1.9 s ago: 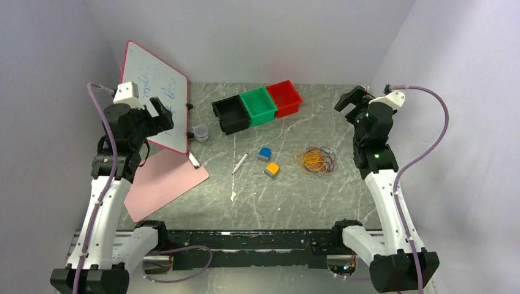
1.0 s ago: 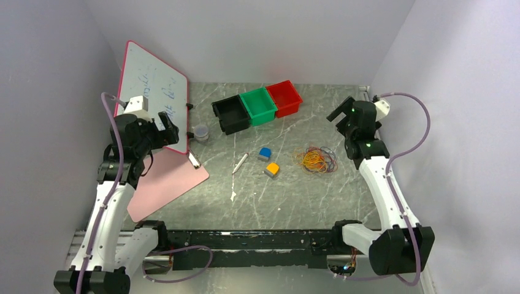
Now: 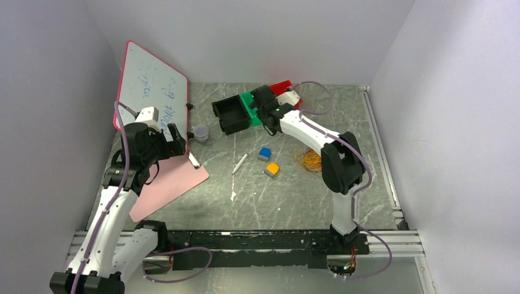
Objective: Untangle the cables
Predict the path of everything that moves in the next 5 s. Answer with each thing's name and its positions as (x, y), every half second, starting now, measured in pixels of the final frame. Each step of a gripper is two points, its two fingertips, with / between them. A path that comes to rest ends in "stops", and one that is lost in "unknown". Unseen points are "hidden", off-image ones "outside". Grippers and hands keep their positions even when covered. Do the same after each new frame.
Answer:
joined red, green and black bins: (258, 106) (259, 107) (259, 107) (262, 108) (266, 109) (267, 109) (267, 109) (269, 110) (267, 112) stops
robot's right gripper: (256, 107)/(271, 122) (257, 111)/(268, 122) (263, 113)/(269, 118) (277, 112)/(281, 114) (285, 107)/(289, 109) (284, 110)/(294, 112) (284, 113)/(289, 115) (287, 112)/(289, 112) (281, 109)/(283, 109) (275, 107)/(288, 103) (281, 94)/(296, 104)

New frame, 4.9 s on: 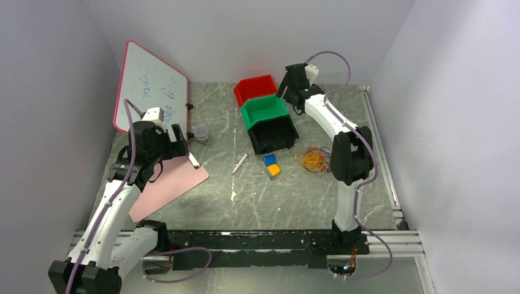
robot's right gripper: (282, 95)/(298, 103) (273, 109)/(284, 124) (270, 115)/(278, 127) (272, 117)/(277, 124) (275, 113)/(279, 118) (281, 108)/(286, 111) (285, 104)/(290, 105) (284, 109)/(289, 110) (279, 117)/(284, 117) (276, 122)/(287, 123) (296, 113)/(312, 118)

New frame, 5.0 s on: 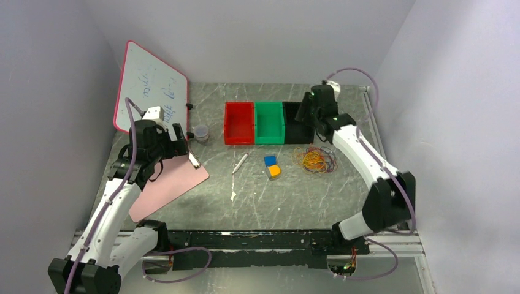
yellow block: (274, 171) (274, 171) (274, 171) (270, 172) (259, 175) (254, 176) stops
yellow cable: (312, 160) (312, 160) (311, 161) (298, 169) (277, 180) stops
orange cable: (319, 160) (319, 160) (319, 161) (306, 168) (285, 180) stops
thin dark purple cable: (323, 160) (323, 160) (323, 161) (310, 168) (288, 179) (285, 179) (285, 179) (285, 179) (285, 178) (284, 177) (285, 174)
robot's left gripper: (163, 146)/(187, 142) (163, 145)/(187, 141) (162, 146)/(186, 142) (166, 146)/(189, 143) (167, 146)/(190, 143) (172, 145)/(194, 142) (173, 145)/(195, 143) (173, 146)/(196, 143) (183, 145)/(203, 142) (220, 153)/(239, 153) (259, 165)/(278, 167)
robot's right gripper: (300, 114)/(315, 120) (326, 140)/(342, 149) (321, 145)/(335, 153) (299, 160)/(313, 164) (266, 171)/(282, 173) (287, 159)/(303, 161) (288, 166)/(299, 166) (288, 168)/(293, 168) (289, 169)/(289, 169) (287, 160)/(287, 160) (291, 156)/(291, 156)

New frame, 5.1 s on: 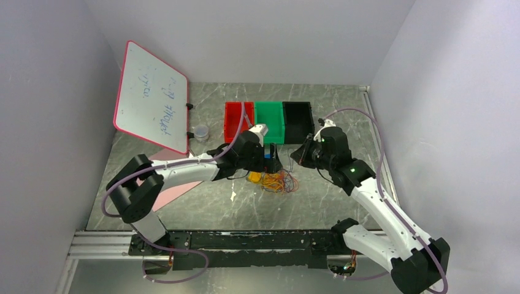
yellow cable: (273, 180) (271, 182) (267, 180) (266, 180) (266, 180) (266, 180) (260, 181) (248, 182) (243, 184) stops
orange cable: (283, 181) (285, 182) (284, 180) (283, 179) (282, 178) (281, 178) (278, 178) (262, 181) (254, 185) stops
thin dark purple cable: (286, 173) (290, 167) (297, 147) (305, 135) (324, 121) (348, 117) (364, 115) (320, 150) (309, 166) (313, 171) (313, 172)
robot's left gripper: (263, 165)/(282, 167) (271, 178)/(287, 182) (271, 178)/(286, 182) (269, 180)/(282, 183) (269, 180)/(281, 182) (268, 180)/(280, 182) (269, 182)/(271, 182) (254, 181)/(255, 181) (245, 185)/(246, 185) stops
robot's right gripper: (292, 155)/(292, 155) (295, 146)/(295, 146) (306, 122)/(306, 122) (328, 101)/(328, 101) (361, 83)/(361, 83) (394, 74)/(394, 74) (426, 71)/(426, 71) (365, 107)/(365, 107) (355, 144)/(361, 147) (324, 137)/(336, 145) (272, 153)/(282, 162)

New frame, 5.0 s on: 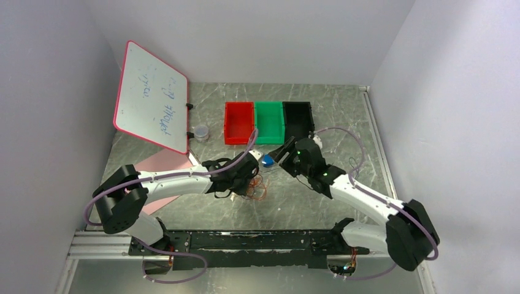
thin dark purple cable: (313, 172) (313, 172) (313, 173) (313, 172) (316, 168) (325, 164) (337, 164) (343, 165) (341, 162) (340, 162) (337, 156)
robot's left gripper: (245, 188)/(246, 189) (245, 189)/(246, 190) (246, 190)/(246, 191) (244, 193)/(244, 193) (246, 191)/(249, 192) (243, 190)/(248, 193) (241, 190)/(249, 194) (242, 178)/(254, 185) (236, 173)/(249, 180) (232, 168)/(245, 175) (227, 159)/(240, 165)
robot's right gripper: (269, 154)/(279, 163) (258, 160)/(270, 172) (252, 162)/(262, 174) (255, 159)/(255, 159) (276, 148)/(276, 148) (312, 141)/(312, 141) (331, 133)/(331, 133) (346, 149)/(352, 156) (348, 159)/(358, 173) (341, 165)/(352, 177) (342, 167)/(342, 167)

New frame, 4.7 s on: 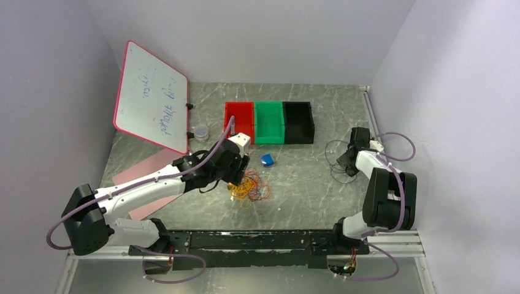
thin dark purple cable: (340, 162) (335, 152) (346, 128) (322, 113) (313, 116) (310, 119) (303, 117) (288, 112) (272, 114) (267, 115) (267, 122)
robot's left gripper: (230, 167)/(243, 174) (219, 149)/(233, 154) (208, 136)/(221, 139) (193, 131)/(208, 132) (183, 138)/(198, 138) stops
robot's right gripper: (342, 165)/(347, 171) (345, 154)/(345, 154) (364, 111)/(364, 111) (340, 95)/(340, 95) (319, 99)/(319, 99) (325, 100)/(325, 100) (315, 98)/(315, 98) (289, 96)/(289, 96) (277, 99)/(277, 99) (269, 99)/(269, 99) (270, 114)/(270, 114)

